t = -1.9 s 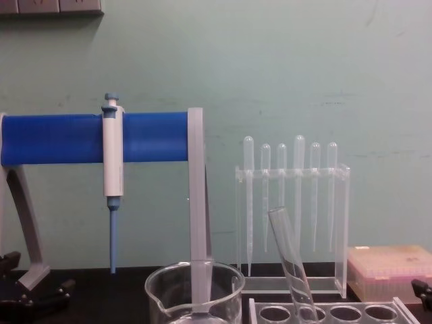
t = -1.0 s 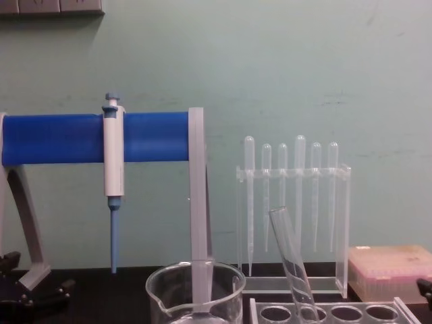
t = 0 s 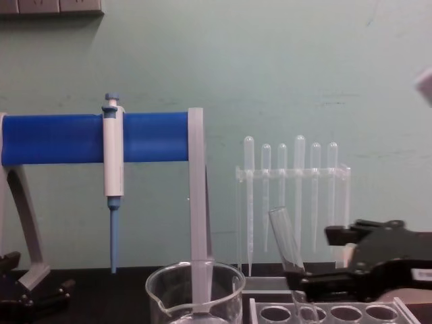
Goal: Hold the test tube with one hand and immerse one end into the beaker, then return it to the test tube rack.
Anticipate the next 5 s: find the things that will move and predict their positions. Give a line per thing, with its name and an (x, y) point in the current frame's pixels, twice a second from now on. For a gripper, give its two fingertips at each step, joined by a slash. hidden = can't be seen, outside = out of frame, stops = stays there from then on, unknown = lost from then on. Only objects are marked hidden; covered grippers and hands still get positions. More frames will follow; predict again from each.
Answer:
glass test tube: (301, 292) (301, 292) (303, 291) (306, 274) (313, 222) (317, 198) stops
robot's right gripper: (295, 279)/(332, 236) (258, 275)/(294, 239) (267, 268)/(290, 246) (281, 243)/(290, 235) (298, 155)/(309, 151) (299, 149)/(311, 146) stops

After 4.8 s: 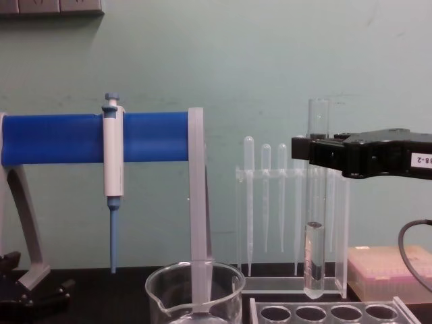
glass test tube: (317, 198) (317, 198) (317, 198) (317, 198) (317, 198) (299, 179) (233, 169) (194, 217) (195, 267) (196, 266) (191, 260)
robot's right gripper: (299, 150)/(310, 146) (299, 150)/(310, 146) (299, 150)/(310, 146) (299, 150)/(310, 146) (299, 150)/(310, 146) (295, 144)/(306, 140) (209, 102)/(221, 99) (166, 181)/(179, 175) (178, 235)/(190, 228) (178, 223)/(191, 217) (173, 219)/(186, 212)

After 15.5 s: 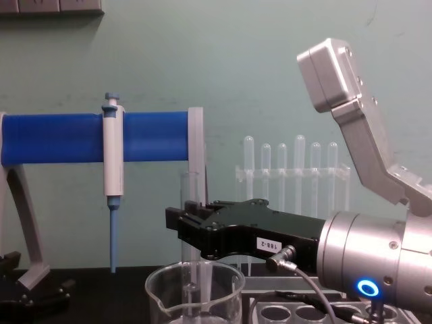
glass test tube: (191, 261) (192, 257) (193, 249) (268, 194) (331, 169) (335, 221) (326, 243) (316, 261) (310, 279) (303, 290) (301, 292)
robot's right gripper: (173, 218)/(186, 212) (173, 218)/(186, 211) (174, 206)/(187, 200) (219, 84)/(233, 81) (325, 126)/(337, 121) (315, 179)/(327, 174) (308, 197)/(319, 192) (294, 223)/(305, 217) (285, 248)/(296, 241) (289, 263)/(309, 250) (363, 279)/(409, 256)

